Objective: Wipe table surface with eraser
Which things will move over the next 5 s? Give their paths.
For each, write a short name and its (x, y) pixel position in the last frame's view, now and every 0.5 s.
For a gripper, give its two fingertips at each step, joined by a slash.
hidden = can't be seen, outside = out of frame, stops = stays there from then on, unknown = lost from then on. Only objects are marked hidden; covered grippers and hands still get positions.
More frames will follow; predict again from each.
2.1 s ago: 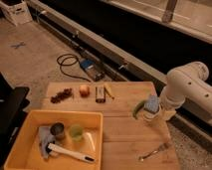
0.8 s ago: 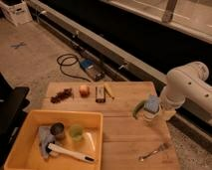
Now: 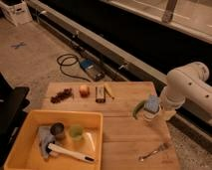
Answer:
robot's right gripper: (164, 121)/(159, 101) (152, 112)/(145, 93) (134, 105)/(125, 87) (134, 105)/(125, 87) (128, 100)/(115, 85) (119, 96)/(106, 85) (114, 98)/(102, 87) (113, 97)/(100, 87) (107, 94)/(94, 85) stops

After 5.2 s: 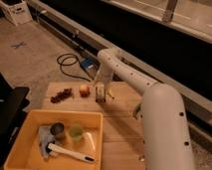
black whiteboard eraser: (100, 94) (100, 94) (100, 94) (100, 94) (101, 95) (100, 97) (99, 102) (100, 104) (102, 101) (96, 101) (98, 104)
robot's right gripper: (107, 94)/(93, 87) (109, 96)/(95, 89) (107, 99)/(94, 92) (105, 101)/(92, 95) (100, 100)/(96, 98) (99, 101)/(98, 101) (97, 106)/(96, 105) (98, 107)/(97, 107) (99, 104)/(98, 104) (93, 104)/(92, 103) (96, 107)/(95, 106)

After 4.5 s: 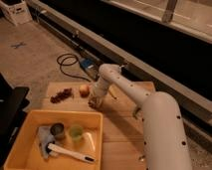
black whiteboard eraser: (96, 101) (98, 104) (104, 99) (105, 95) (98, 96) (96, 100) (100, 103) (101, 100) (97, 98) (97, 102) (100, 103)
small yellow banana: (111, 91) (111, 91) (113, 89) (112, 87) (109, 85) (109, 85) (109, 89) (109, 88) (108, 86) (107, 88) (108, 89)
robot's right gripper: (93, 104)/(92, 103) (96, 107)/(95, 106) (106, 103)/(105, 102) (102, 98)/(102, 98) (96, 97)/(95, 97) (90, 103)/(89, 102) (96, 107)/(95, 106) (100, 102)/(99, 102) (93, 102)/(92, 102) (94, 104)/(93, 104) (96, 106)/(95, 105)

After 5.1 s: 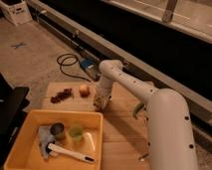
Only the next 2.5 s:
black whiteboard eraser: (101, 103) (106, 100) (96, 99) (99, 99) (102, 100) (104, 101)
small yellow banana: (108, 90) (113, 89) (108, 86) (109, 87) (110, 88) (111, 88)
robot's right gripper: (98, 105)/(97, 105) (103, 103)/(102, 103) (93, 101)/(92, 101) (88, 105)/(87, 104) (95, 107)/(94, 106) (102, 103)/(101, 102)

